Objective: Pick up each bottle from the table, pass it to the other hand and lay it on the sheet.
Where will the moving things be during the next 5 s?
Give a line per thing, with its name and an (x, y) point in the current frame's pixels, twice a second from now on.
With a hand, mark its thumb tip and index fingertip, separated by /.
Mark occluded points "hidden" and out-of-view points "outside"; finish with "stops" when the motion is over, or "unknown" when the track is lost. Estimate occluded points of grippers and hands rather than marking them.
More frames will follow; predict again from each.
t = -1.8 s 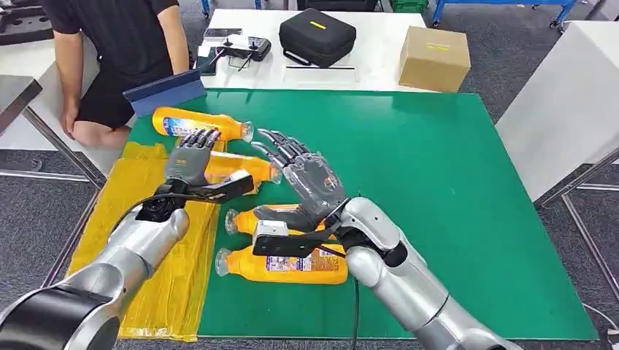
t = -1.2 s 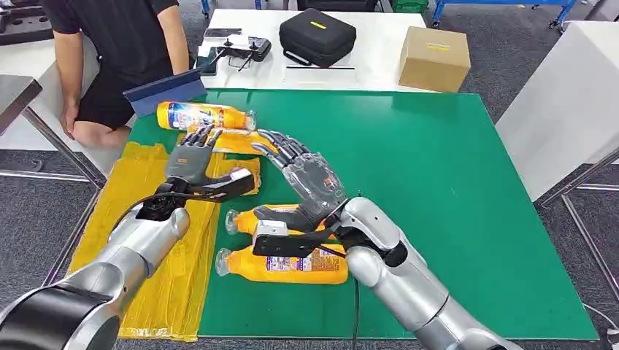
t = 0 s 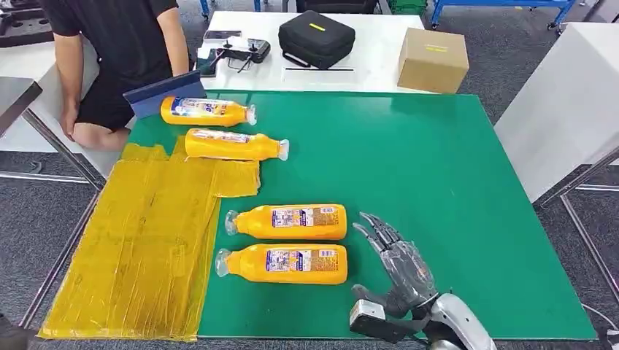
right robot hand: (354, 288)/(353, 224) (349, 302)/(355, 233) (347, 281)/(340, 225) (327, 285)/(317, 228) (308, 288)/(294, 230) (302, 289)/(285, 233) (312, 291)/(295, 235) (315, 295)/(296, 239) (319, 296)/(302, 240) (320, 294)/(303, 238) (322, 295)/(308, 239)

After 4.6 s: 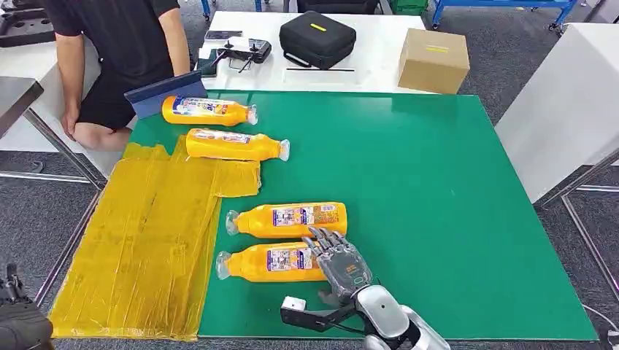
orange juice bottle: (284, 262) (284, 261) (283, 259) (283, 252) (285, 252) (291, 251) (287, 222) (281, 190) (244, 173) (195, 174) (175, 183)
left robot hand: (0, 306)/(0, 268) (0, 305)/(0, 266) (0, 303)/(0, 263) (0, 303)/(0, 263) (0, 303)/(0, 264) (0, 305)/(0, 266) (0, 303)/(0, 264) (3, 290)/(11, 247) (52, 256)/(59, 209) (137, 225)/(115, 188) (165, 223)/(127, 189)
right robot hand: (320, 294)/(304, 238) (323, 296)/(309, 240) (316, 281)/(306, 229) (314, 273)/(308, 230) (317, 273)/(309, 231) (328, 270)/(319, 227) (334, 246)/(322, 198) (327, 224)/(320, 167) (288, 215)/(289, 154) (242, 213)/(244, 159) (226, 217)/(225, 166)

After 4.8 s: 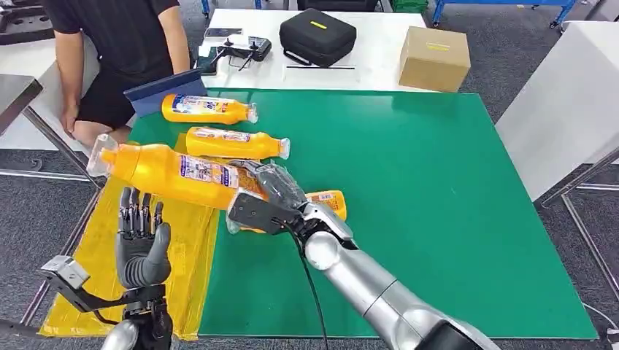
orange juice bottle: (181, 179) (167, 190) (153, 201) (139, 213) (137, 218) (118, 252) (104, 263) (104, 264) (106, 260) (109, 251) (109, 241)
left robot hand: (165, 224)/(126, 189) (165, 222)/(128, 189) (165, 220)/(131, 190) (165, 218)/(133, 190) (163, 220)/(132, 193) (160, 242)/(124, 212) (138, 250)/(96, 221) (128, 249)/(97, 224) (128, 246)/(103, 222) (131, 236)/(105, 213) (129, 226)/(103, 202)
right robot hand: (230, 213)/(230, 162) (220, 224)/(217, 172) (209, 235)/(204, 181) (198, 246)/(191, 190) (195, 249)/(188, 194) (183, 284)/(172, 230) (171, 295)/(159, 241) (171, 295)/(158, 241) (174, 292)/(161, 238) (180, 290)/(167, 229) (190, 286)/(177, 221)

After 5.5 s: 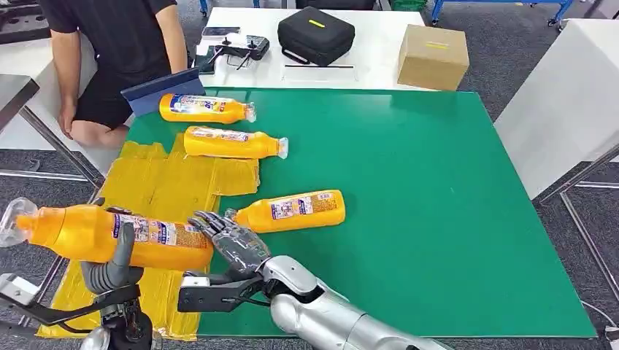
orange juice bottle: (108, 238) (104, 242) (82, 205) (110, 196) (138, 188) (161, 182) (170, 184) (192, 164) (198, 160) stops
left robot hand: (128, 223)/(101, 199) (123, 228)/(93, 205) (116, 194)/(66, 171) (141, 194)/(105, 164) (166, 194)/(144, 157) (187, 194)/(177, 153) (202, 199)/(191, 156) (214, 196)/(202, 147) (164, 199)/(156, 147) (97, 204)/(95, 150) (31, 209)/(34, 154)
right robot hand: (186, 275)/(189, 220) (245, 234)/(255, 176) (349, 222)/(370, 161) (356, 223)/(375, 161) (362, 224)/(380, 161) (367, 225)/(384, 161) (363, 225)/(379, 161) (358, 218)/(373, 155) (359, 217)/(377, 153) (362, 217)/(382, 153) (365, 217)/(388, 153)

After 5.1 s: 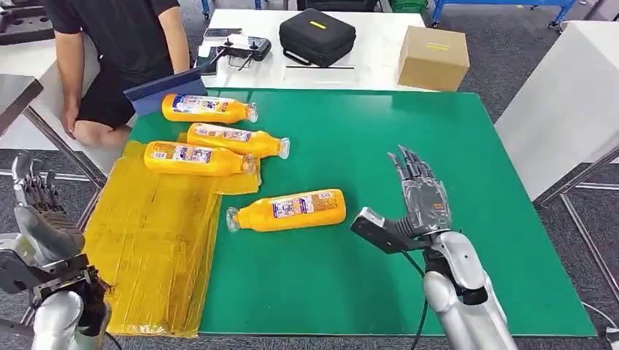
orange juice bottle: (287, 213) (287, 213) (287, 213) (287, 213) (287, 213) (287, 212) (287, 211) (288, 211) (289, 212) (289, 212) (293, 198)
left robot hand: (17, 210)/(22, 155) (10, 208)/(12, 154) (11, 204)/(10, 152) (7, 208)/(6, 155) (6, 216)/(5, 162) (3, 224)/(2, 174) (1, 229)/(0, 182) (3, 225)/(1, 176) (6, 220)/(3, 170) (4, 224)/(2, 172) (1, 238)/(2, 185)
right robot hand: (366, 217)/(389, 153) (350, 214)/(367, 155) (338, 222)/(345, 170) (327, 228)/(320, 183) (319, 219)/(314, 172) (318, 219)/(315, 174) (317, 219)/(315, 177) (319, 222)/(315, 184) (320, 225)/(315, 190) (320, 225)/(315, 191) (327, 214)/(320, 178)

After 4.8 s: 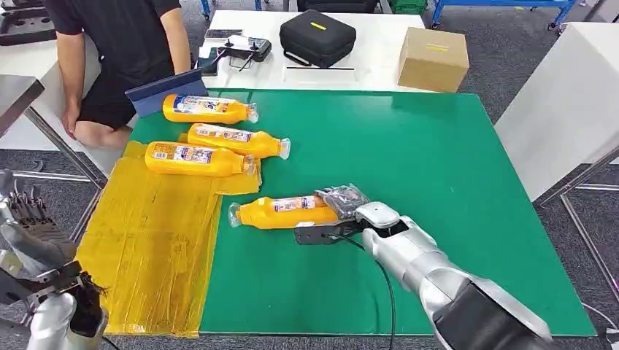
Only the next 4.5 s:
orange juice bottle: (289, 212) (299, 177) (300, 159) (265, 142) (222, 151) (199, 148) (174, 175) (152, 206) (151, 218) (150, 219)
left robot hand: (2, 227)/(1, 174) (0, 253)/(3, 201) (0, 247)/(5, 194) (62, 215)/(71, 176) (162, 198)/(159, 161) (187, 193)/(162, 159) (183, 193)/(155, 162) (175, 198)/(150, 170) (173, 209)/(156, 183) (171, 210)/(156, 184)
right robot hand: (320, 225)/(315, 191) (337, 196)/(328, 158) (340, 188)/(332, 141) (313, 182)/(303, 133) (268, 189)/(265, 147) (243, 189)/(244, 146) (223, 218)/(221, 169) (208, 248)/(203, 194) (208, 258)/(201, 203) (207, 259)/(199, 205)

